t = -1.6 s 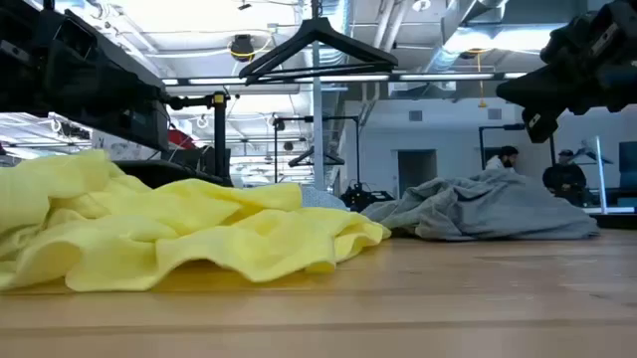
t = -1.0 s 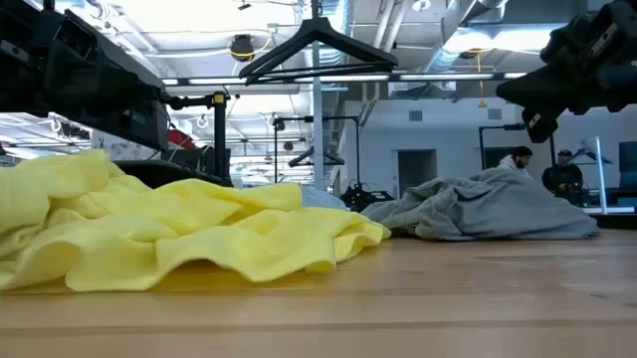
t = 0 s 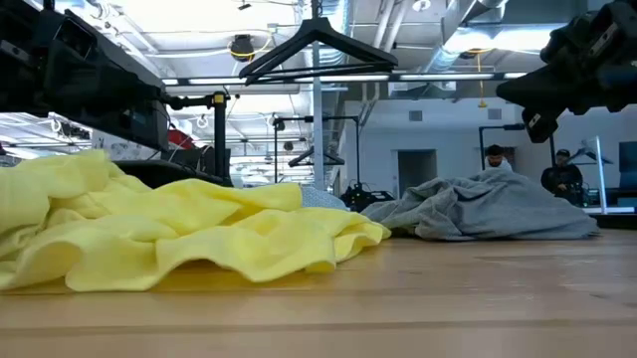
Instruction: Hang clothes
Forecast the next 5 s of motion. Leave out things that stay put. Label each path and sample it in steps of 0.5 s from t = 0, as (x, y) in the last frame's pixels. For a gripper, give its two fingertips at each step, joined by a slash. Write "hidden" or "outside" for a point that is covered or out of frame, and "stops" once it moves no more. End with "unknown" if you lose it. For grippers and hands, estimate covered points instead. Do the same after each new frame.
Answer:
robot's left gripper: (149, 94)/(137, 86) (149, 94)/(137, 86) (149, 94)/(137, 86) (149, 94)/(137, 86) (149, 94)/(137, 86) (149, 94)/(137, 86) (150, 94)/(138, 87) (157, 97)/(147, 89) (170, 108)/(165, 102) (173, 114)/(171, 107) (175, 119)/(175, 113)
robot's right gripper: (496, 95)/(496, 95) (496, 95)/(496, 95) (496, 95)/(496, 95) (496, 95)/(496, 95) (496, 95)/(496, 95) (496, 95)/(496, 95) (496, 95)/(496, 95) (487, 66)/(487, 67) outside outside (367, 34)/(377, 27)

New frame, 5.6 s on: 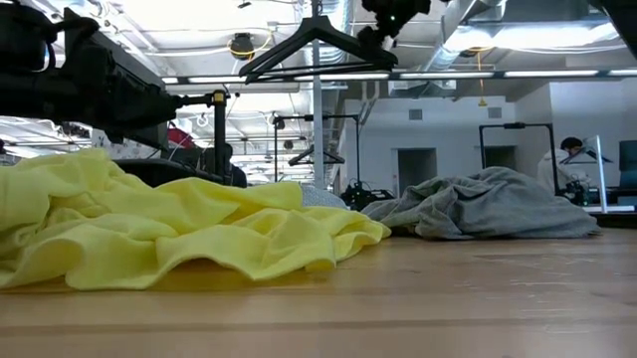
black clothes hanger: (318, 48) (317, 47) (316, 47) (315, 45) (314, 44) (329, 37) (347, 30) (366, 22) (321, 126) (318, 163) (325, 184)
robot's left gripper: (175, 120)/(175, 114) (175, 119)/(175, 114) (175, 119)/(175, 114) (175, 119)/(175, 114) (175, 119)/(175, 114) (175, 119)/(175, 114) (175, 119)/(175, 114) (175, 114)/(175, 109) (170, 73)/(169, 67) (202, 58)/(203, 50) (259, 37)/(261, 26)
robot's right gripper: (363, 49)/(374, 40) (370, 57)/(381, 49) (374, 62)/(382, 55) (378, 65)/(380, 63) (375, 64)/(378, 62) (379, 51)/(382, 48) (378, 26)/(380, 23) (404, 33)/(407, 33) (409, 88)/(410, 88) (401, 117)/(403, 119) (377, 52)/(385, 55)

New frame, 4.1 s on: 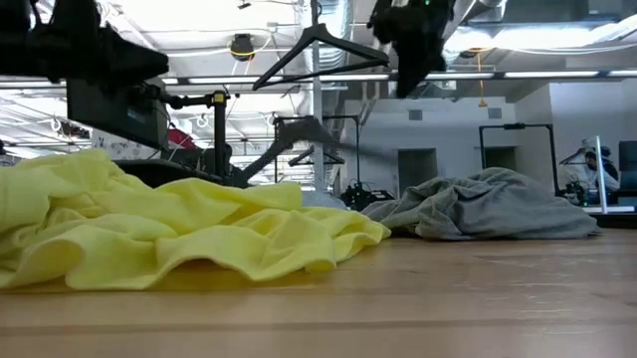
black clothes hanger: (313, 147) (319, 167) (326, 188) (333, 208) stops
black clothes hanger: (320, 53) (320, 53) (320, 53) (320, 53) (320, 53) (319, 52) (318, 49) (313, 34) (309, 19) (291, 20) (282, 68)
robot's left gripper: (170, 66)/(170, 59) (212, 58)/(214, 49) (268, 32)/(270, 21) (255, 55)/(259, 47) (250, 58)/(254, 51) (250, 57)/(254, 50) (250, 57)/(254, 50) (251, 57)/(254, 49) (252, 55)/(255, 49) (248, 21)/(250, 14) (228, 17)/(231, 11)
robot's right gripper: (397, 98)/(398, 98) (390, 103)/(393, 106) (382, 42)/(391, 45) (388, 50)/(396, 55) (375, 51)/(382, 56) (364, 56)/(372, 60) (366, 57)/(369, 58) (370, 49)/(371, 49) (385, 16)/(386, 17) outside (343, 44)/(344, 48)

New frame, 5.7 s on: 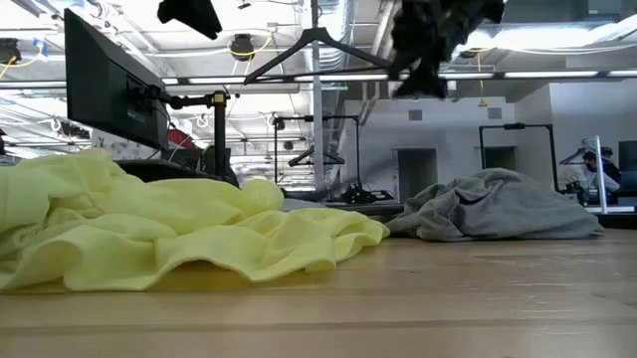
black clothes hanger: (333, 183) (335, 203) stops
black clothes hanger: (317, 54) (317, 54) (317, 54) (317, 54) (317, 54) (321, 52) (326, 49) (331, 44) (336, 38) (314, 22) (280, 18)
robot's left gripper: (217, 38)/(221, 32) (235, 64)/(237, 57) (233, 79)/(236, 74) (230, 79)/(234, 73) (230, 79)/(233, 74) (229, 80)/(233, 75) (229, 80)/(233, 75) (231, 78)/(235, 73) (230, 80)/(234, 74) (222, 87)/(226, 83) (214, 45)/(219, 41)
robot's right gripper: (387, 73)/(393, 92) (380, 43)/(387, 53) (394, 40)/(402, 44) (377, 63)/(382, 69) (371, 65)/(375, 69) (372, 60)/(373, 61) (372, 59)/(373, 60) (384, 26)/(385, 27) (390, 14)/(390, 15) outside outside

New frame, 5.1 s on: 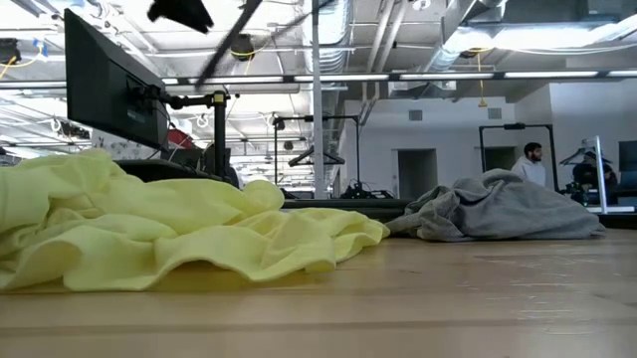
black clothes hanger: (273, 18) (267, 89) (289, 156) (315, 197) stops
yellow shirt: (171, 227) (171, 227) (171, 227) (171, 227) (171, 227) (171, 227) (170, 226) (161, 214) (139, 183) (144, 165) (153, 158)
robot's left gripper: (208, 31)/(212, 27) (170, 21)/(172, 14) (163, 49)/(164, 43) (110, 55)/(102, 38) outside outside outside outside outside outside outside
robot's right gripper: outside (324, 11)/(325, 15) (351, 86)/(361, 103) (359, 45)/(368, 72) (418, 40)/(410, 77) (456, 17)/(439, 69) (456, 21)/(439, 71) (445, 22)/(432, 71) outside outside outside/(221, 27)

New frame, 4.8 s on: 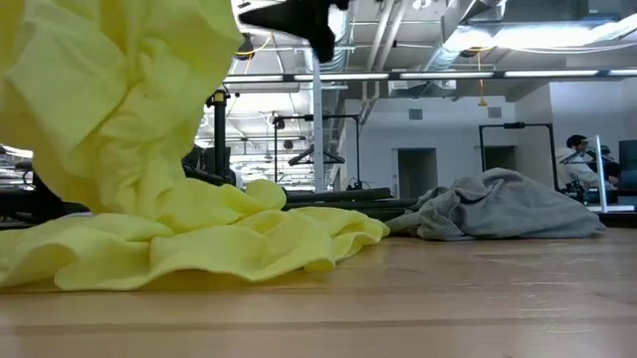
yellow shirt: (151, 159) (156, 156) (175, 146) (197, 156) (199, 171) (199, 171) (200, 173) (200, 165) (199, 156) (194, 161) (185, 174)
robot's left gripper: outside outside outside (198, 16)/(198, 15) (198, 2)/outside (202, 45)/(218, 33) (200, 74)/(217, 65) (178, 116)/(194, 111) (119, 29)/(119, 29) (103, 25)/(103, 25) (26, 95)/(26, 95)
robot's right gripper: outside/(241, 11) (228, 42)/(229, 47) outside (377, 5)/(377, 5) (384, 14)/(384, 14) (385, 13)/(385, 13) (387, 11)/(387, 11) (387, 11)/(387, 11) (386, 11)/(386, 11) (374, 86)/(374, 87) (334, 124)/(343, 139)

